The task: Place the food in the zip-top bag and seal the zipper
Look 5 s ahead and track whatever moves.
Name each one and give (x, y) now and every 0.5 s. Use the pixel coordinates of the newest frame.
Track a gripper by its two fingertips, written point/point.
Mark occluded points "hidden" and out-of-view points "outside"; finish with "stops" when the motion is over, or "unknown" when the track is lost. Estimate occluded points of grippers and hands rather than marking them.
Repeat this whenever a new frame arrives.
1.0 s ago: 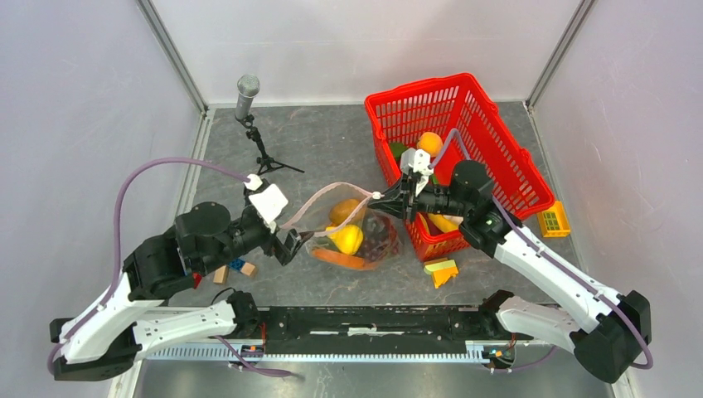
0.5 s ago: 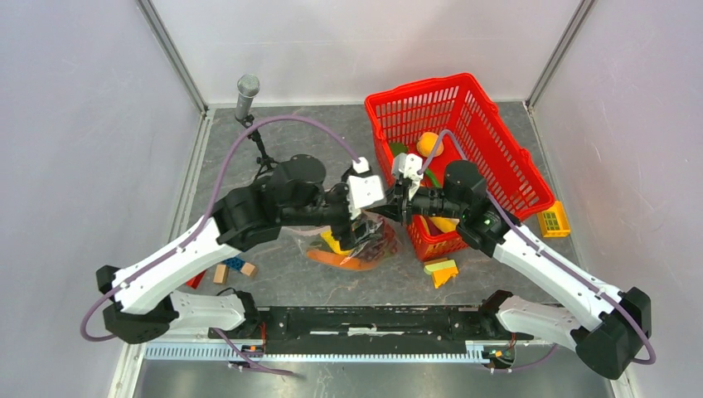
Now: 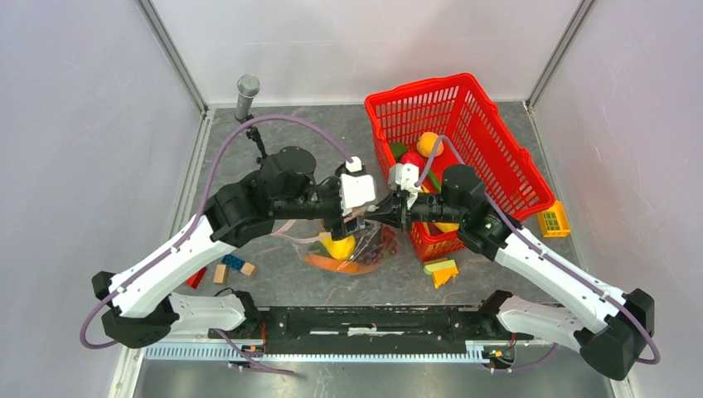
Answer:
clear zip-top bag of toy food: (347, 240) (346, 240) (345, 240) (346, 239) (347, 238) (344, 236) (340, 239) (341, 239) (347, 234) (355, 223) (349, 210)
robot's left gripper: (368, 193)/(373, 224) (370, 201)/(371, 220) (372, 213)/(372, 214) (358, 211)/(358, 212) (338, 211)/(338, 212) (324, 217)/(324, 218) (334, 221)/(334, 221) (335, 221)/(335, 221) (325, 218)/(325, 218) (303, 211)/(303, 212) (273, 187)/(301, 215)
robot's right gripper: (364, 215)/(364, 215) (363, 218)/(363, 218) (363, 217)/(363, 217) (365, 213)/(365, 213) (372, 203)/(372, 203) (371, 203)/(372, 202) (359, 223)/(360, 192) (347, 222)/(347, 218) (359, 207)/(359, 207) (371, 196)/(371, 196) (364, 187)/(364, 187)

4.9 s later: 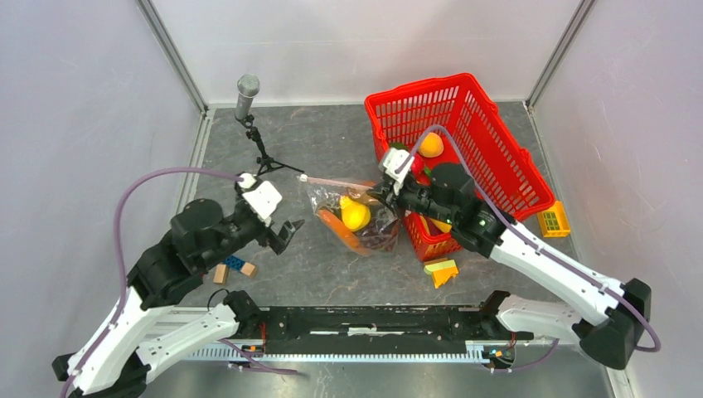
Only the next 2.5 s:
clear zip-top bag of toy food: (353, 215) (340, 211) (353, 259) (358, 274) stops
robot's left gripper: (276, 189)/(303, 218) (246, 176)/(282, 195) (249, 172)/(285, 191) (286, 184)/(318, 200) (273, 182)/(304, 184) (264, 181)/(295, 180)
robot's right gripper: (368, 190)/(368, 190) (331, 149)/(331, 149) (358, 275)/(356, 243) (385, 198)/(415, 173) (438, 160)/(475, 152) (445, 170)/(481, 166)

